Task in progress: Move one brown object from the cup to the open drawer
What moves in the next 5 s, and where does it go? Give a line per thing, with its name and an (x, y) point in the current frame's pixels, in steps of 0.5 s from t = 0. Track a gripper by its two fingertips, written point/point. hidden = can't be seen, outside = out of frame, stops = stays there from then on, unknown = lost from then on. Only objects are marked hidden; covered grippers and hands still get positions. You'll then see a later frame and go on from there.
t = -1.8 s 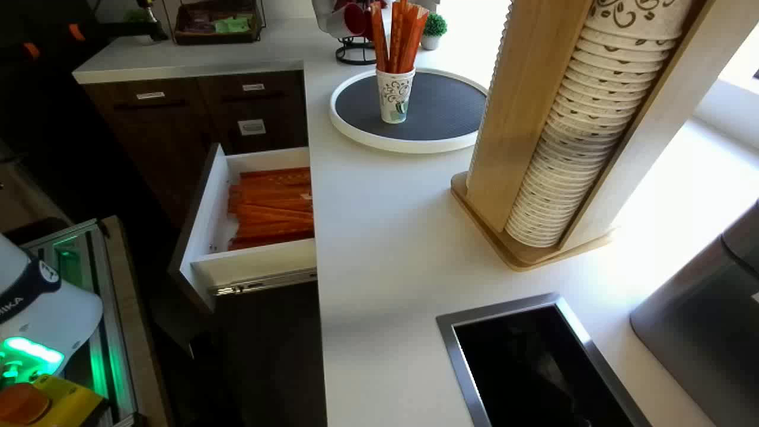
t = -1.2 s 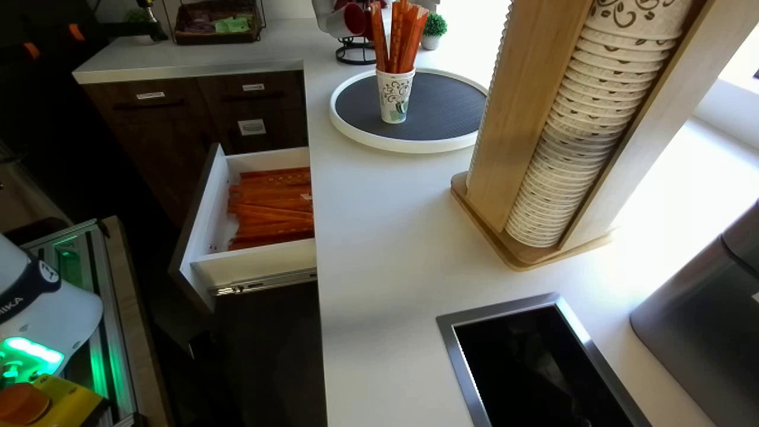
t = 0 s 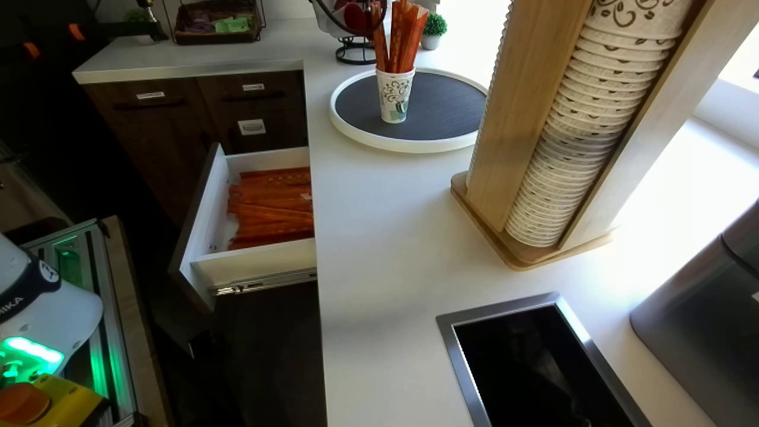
gripper: outside outside outside outside/(331, 10) outside/(332, 8) (381, 4)/(334, 17) (375, 2)/(328, 15) (377, 20)/(333, 31) (390, 30)/(350, 42) (396, 33)/(367, 42) (387, 34)/(375, 38)

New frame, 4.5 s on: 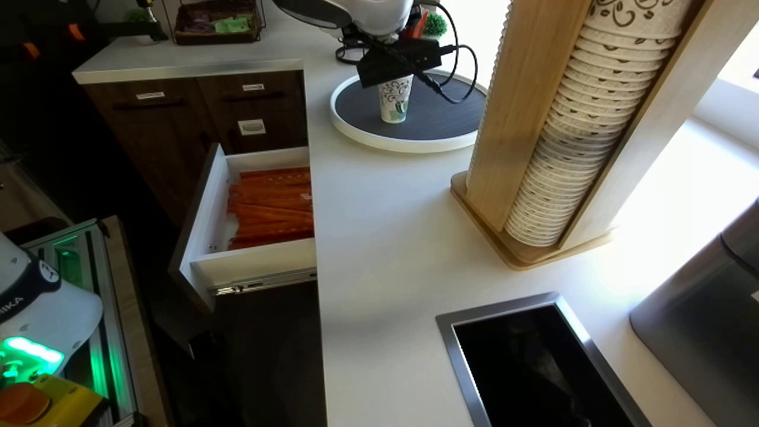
gripper: (396, 33)/(366, 42) (388, 34)/(375, 39) (381, 22)/(376, 23) (377, 5)/(372, 7) (381, 2)/(376, 4) (384, 6)/(379, 7) (392, 2)/(386, 4) outside stops

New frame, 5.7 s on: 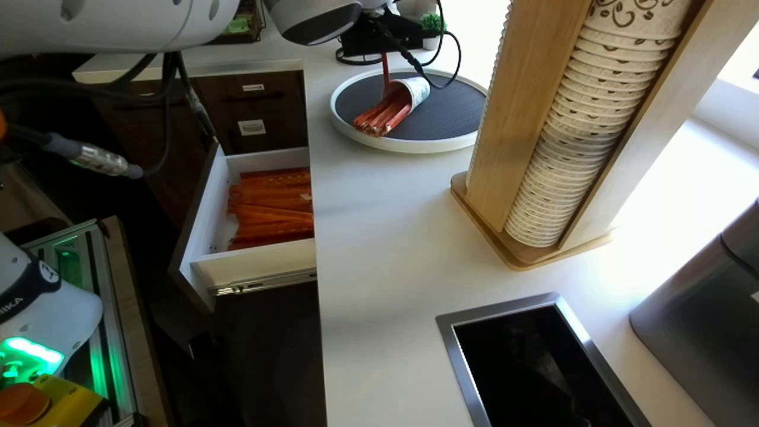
brown stick packet: (384, 50) (380, 47) (352, 19) (322, 30) (293, 46) (280, 73) (277, 70) (259, 88) (231, 120) (242, 131) (255, 150)
gripper: (382, 4)/(377, 5) (379, 7)/(374, 8) outside outside (303, 4)/(298, 3) (296, 34)/(291, 33) (295, 33)/(290, 32) (281, 68)/(278, 65) (259, 107)/(256, 103) (266, 115)/(264, 112) (284, 136)/(283, 132)

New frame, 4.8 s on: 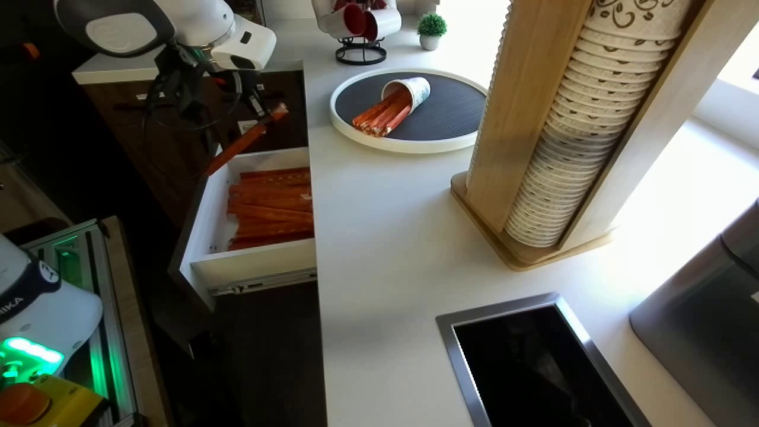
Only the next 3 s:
brown stick packet: (245, 140) (267, 164) (266, 184) (267, 190) stops
gripper: (272, 126)/(270, 123) (291, 154)/(290, 150) (287, 175)/(286, 172) (287, 183)/(286, 179) (287, 183)/(286, 176) (285, 179)/(281, 155) (274, 156)/(260, 133)

